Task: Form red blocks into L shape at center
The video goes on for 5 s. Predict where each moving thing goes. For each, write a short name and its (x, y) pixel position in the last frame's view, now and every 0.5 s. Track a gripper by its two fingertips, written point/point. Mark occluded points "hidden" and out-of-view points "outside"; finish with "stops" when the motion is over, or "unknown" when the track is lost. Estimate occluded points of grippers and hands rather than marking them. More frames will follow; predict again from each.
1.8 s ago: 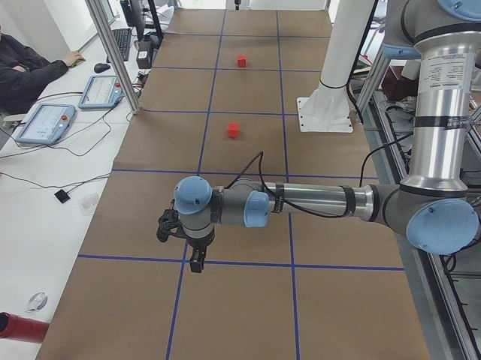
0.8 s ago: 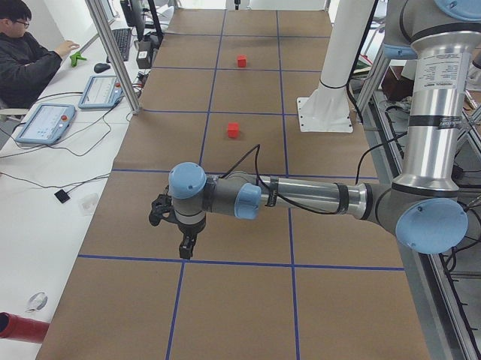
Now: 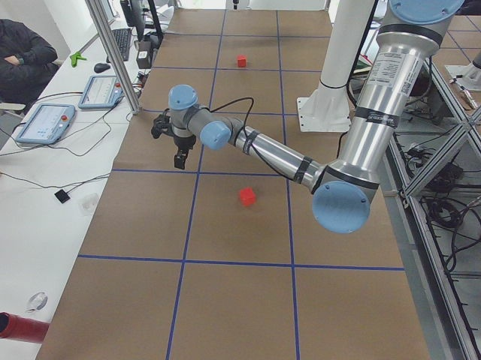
red block: hidden hidden (233, 130) (233, 130) (231, 126) (228, 119) (225, 111) (223, 108) stops
robot's left gripper: (182, 168)/(190, 150) (208, 135)/(210, 120) (227, 131)/(228, 117) (229, 132)/(230, 119) (232, 137)/(233, 124) (233, 130)/(233, 122) (228, 117)/(228, 109) (221, 112)/(221, 105) stops

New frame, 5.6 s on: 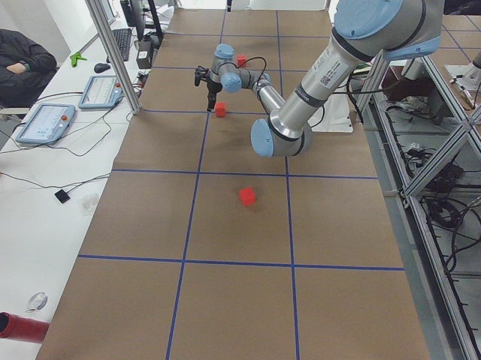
red block: (241, 61) (241, 61) (241, 61) (241, 61) (242, 60) (242, 60) (242, 61) (242, 73) (239, 93) (236, 103) (233, 105)
robot's left gripper: (209, 111)/(209, 99) (198, 129)/(201, 115) (189, 138)/(192, 123) (186, 140)/(190, 124) (186, 140)/(190, 125) (187, 141)/(190, 126) (189, 150)/(193, 134) (187, 164)/(192, 147) (182, 173)/(188, 155) stops
robot's right gripper: (229, 11)/(229, 5) (224, 35)/(222, 30) (233, 49)/(230, 43) (240, 57)/(237, 51) (245, 63)/(241, 56) (245, 63)/(242, 59) (244, 61)/(242, 57) (250, 76)/(248, 71) (244, 102)/(244, 96) (238, 107)/(238, 101) (234, 110)/(234, 104)

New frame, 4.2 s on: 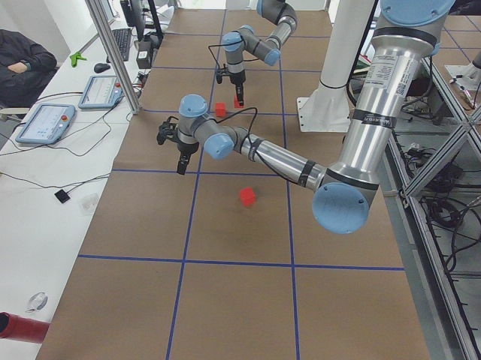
red block: (238, 101) (235, 104) (231, 106) (228, 108) stops
robot's left gripper: (182, 173)/(188, 156) (182, 175)/(188, 157) (182, 176)/(188, 158) (181, 176)/(188, 158) (181, 176)/(187, 159) (181, 177)/(187, 159) (181, 177)/(188, 159) (197, 185)/(198, 166) (225, 193)/(221, 176) (239, 200)/(234, 183) (243, 203)/(238, 186)
robot's right gripper: (241, 106)/(241, 100) (236, 109)/(236, 103) (233, 110)/(233, 104) (230, 112)/(230, 106) (230, 112)/(230, 107) (229, 113)/(229, 105) (227, 112)/(227, 101) (217, 97)/(218, 87) (212, 78)/(213, 70) (210, 69)/(210, 61) (210, 68)/(210, 61)

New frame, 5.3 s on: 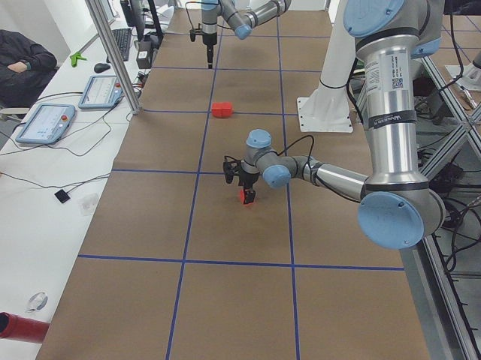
red block: (247, 196) (246, 189) (245, 182) (244, 175) (222, 146) (210, 133) (207, 126) (210, 122) (212, 118) (214, 116) (216, 116)
robot's left gripper: (245, 203)/(241, 186) (249, 208)/(245, 192) (251, 201)/(249, 191) (245, 182)/(242, 172) (226, 152)/(220, 145) (214, 137)/(205, 133) (209, 124)/(200, 122) (212, 120)/(203, 118) (218, 120)/(209, 119) (221, 120)/(212, 118) (221, 117)/(212, 116)
robot's right gripper: (210, 68)/(210, 61) (210, 68)/(211, 61) (210, 68)/(211, 60) (211, 66)/(211, 59) (212, 61)/(211, 54) (215, 57)/(213, 50) (217, 55)/(214, 49) stops

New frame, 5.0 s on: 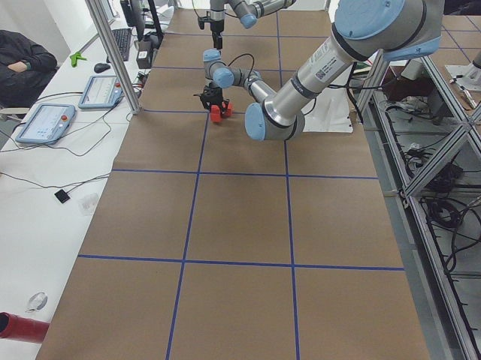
robot's left gripper: (221, 117)/(212, 116) (222, 118)/(213, 116) (222, 117)/(212, 116) (221, 117)/(211, 115) (220, 116)/(211, 115) (223, 115)/(208, 112) (219, 114)/(203, 111) (212, 122)/(197, 117) (200, 141)/(191, 131) (183, 171)/(184, 156) (167, 217)/(177, 198)
robot's right gripper: (218, 55)/(215, 48) (218, 55)/(215, 48) (218, 55)/(215, 48) (218, 55)/(215, 48) (218, 55)/(215, 48) (218, 55)/(215, 48) (216, 53)/(213, 46) (216, 53)/(213, 46) (211, 46)/(210, 39) (203, 29)/(204, 21) (210, 16)/(210, 9)

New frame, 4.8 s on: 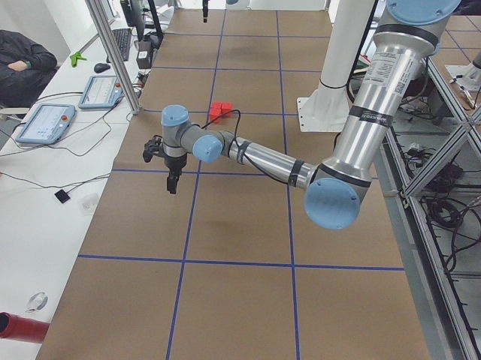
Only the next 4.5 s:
robot's left gripper: (173, 193)/(179, 176) (171, 236)/(181, 215) (184, 258)/(192, 234) (194, 266)/(201, 240) (201, 257)/(207, 231) (207, 261)/(212, 234) stops
robot's right gripper: (205, 22)/(205, 14) (215, 11)/(215, 5) (223, 5)/outside (228, 3)/outside (231, 0)/outside (236, 2)/outside stops

